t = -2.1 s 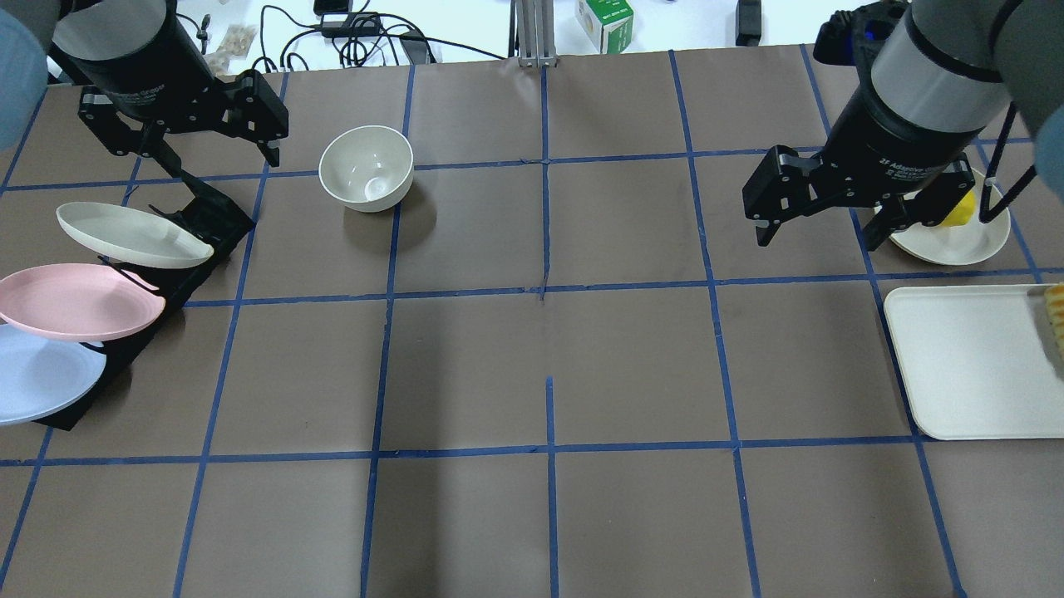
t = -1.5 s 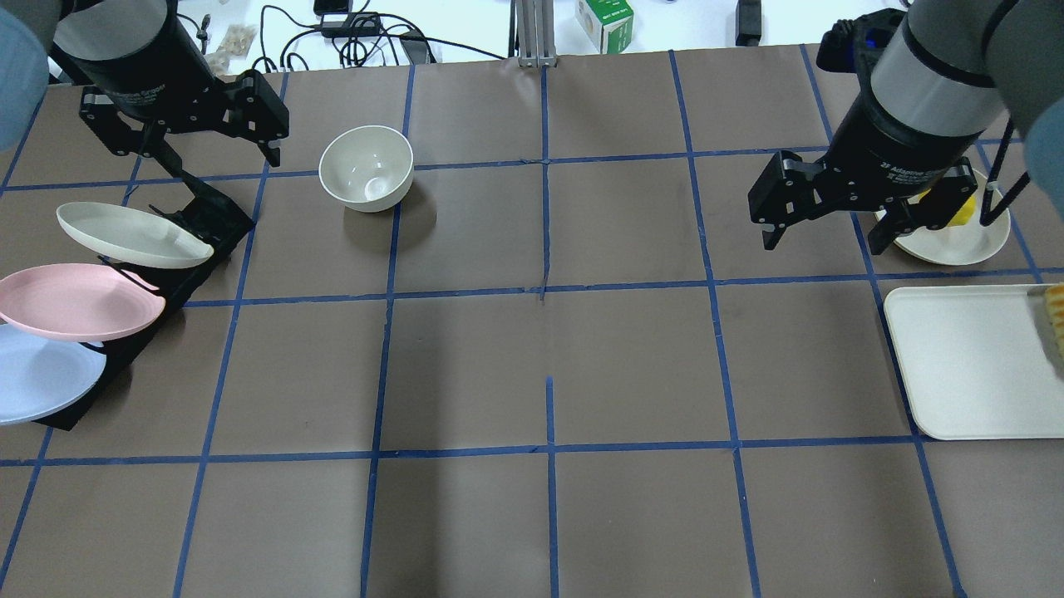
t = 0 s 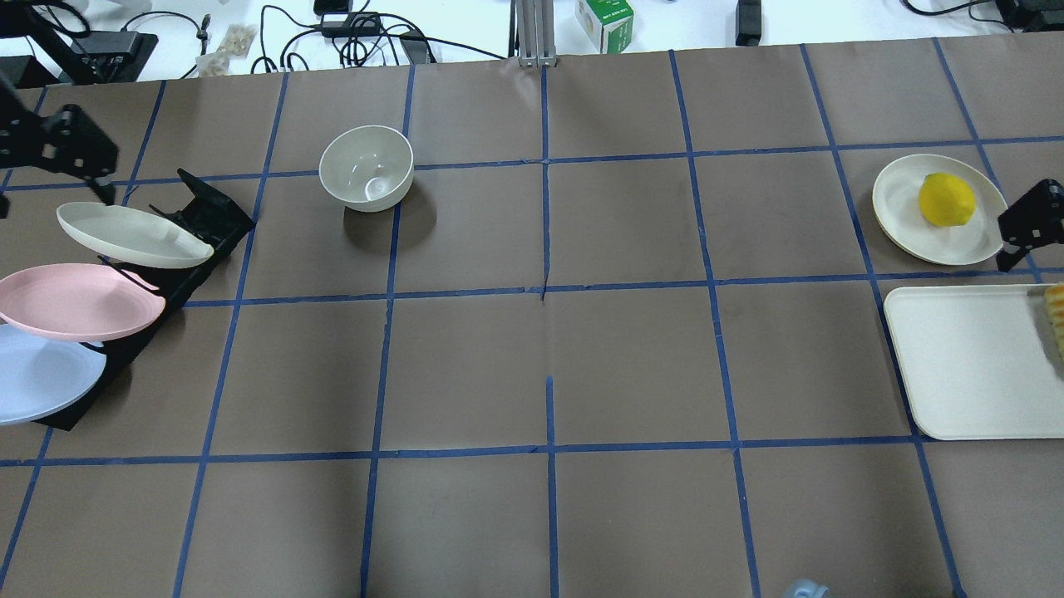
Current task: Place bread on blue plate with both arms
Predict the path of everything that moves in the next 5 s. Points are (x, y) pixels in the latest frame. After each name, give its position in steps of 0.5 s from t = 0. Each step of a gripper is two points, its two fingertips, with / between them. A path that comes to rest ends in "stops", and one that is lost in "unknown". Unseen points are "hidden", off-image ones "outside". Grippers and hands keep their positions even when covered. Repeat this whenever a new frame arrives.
blue plate: (23, 374) (23, 374) (23, 374) (23, 374) (23, 374) (23, 373) (16, 367) (2, 354) hidden hidden (188, 212)
striped yellow bread: (1061, 321) (1061, 321) (1061, 321) (1061, 321) (1061, 321) (1061, 321) (1061, 298) (1062, 244) (1016, 230) (953, 225) (894, 218)
robot's left gripper: (8, 218)/(105, 205) outside outside outside outside outside outside outside outside outside (137, 215)/(137, 215)
robot's right gripper: (1008, 266)/outside outside outside outside (1057, 315)/outside (1057, 324)/outside outside outside (1020, 231)/(1030, 232) (929, 211)/(939, 212) (885, 208)/(894, 210)

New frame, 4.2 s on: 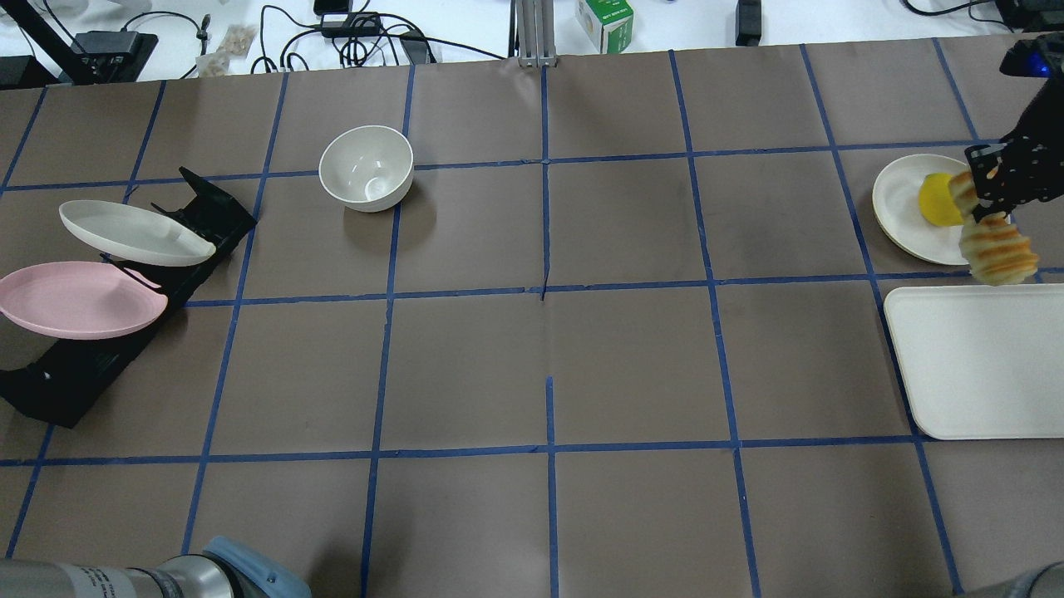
blue plate: hidden (145, 216) (265, 205) (410, 208) (496, 234) (546, 258) (552, 266) stops
striped yellow bread: (991, 231) (929, 221) (877, 219) (848, 224) (836, 233) (817, 238) (756, 227) (668, 220) (579, 226) (548, 257) (544, 264)
robot's left gripper: outside outside (224, 204)/(224, 204) (375, 204)/(375, 204) (466, 238)/(466, 238) (496, 269)/(496, 269) (463, 247)/(495, 232) (380, 192)/(443, 167) (297, 177)/(375, 156) (274, 181)/(356, 160) (264, 194)/(349, 174)
robot's right gripper: (982, 220)/(991, 221) (909, 209)/(918, 210) (867, 209)/(876, 210) (834, 211)/(843, 212) (824, 223)/(833, 224) (813, 226)/(822, 227) (751, 214)/(760, 215) (662, 194)/(671, 195) (574, 211)/(582, 212) (543, 242)/(550, 242) (541, 249)/(550, 250)

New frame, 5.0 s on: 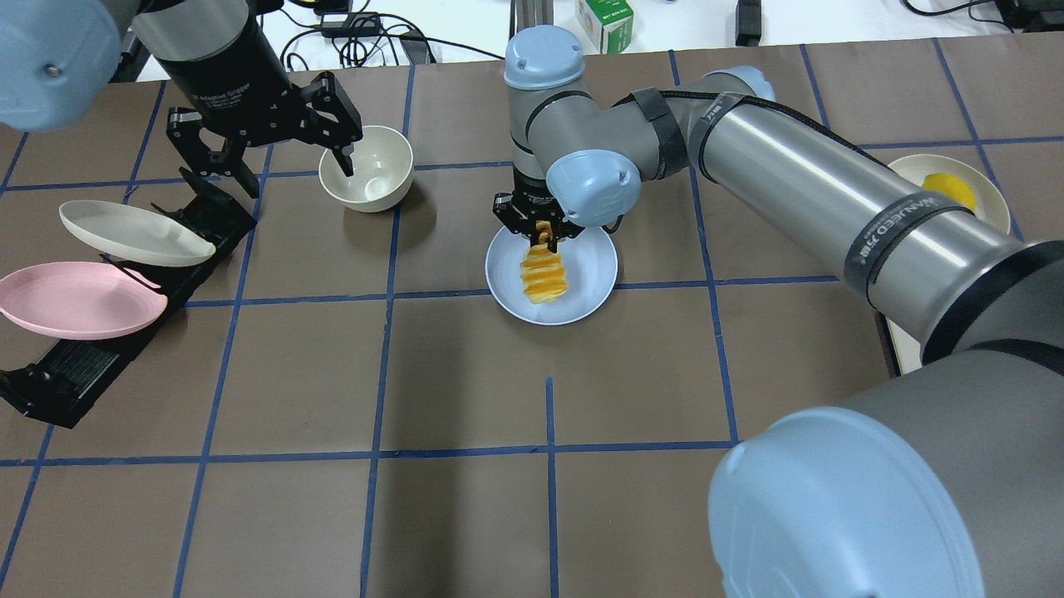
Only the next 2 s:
robot's right gripper: (540, 249)/(552, 250) (531, 231)/(590, 235) (602, 187)/(667, 195) (728, 153)/(813, 163) (751, 154)/(846, 165)

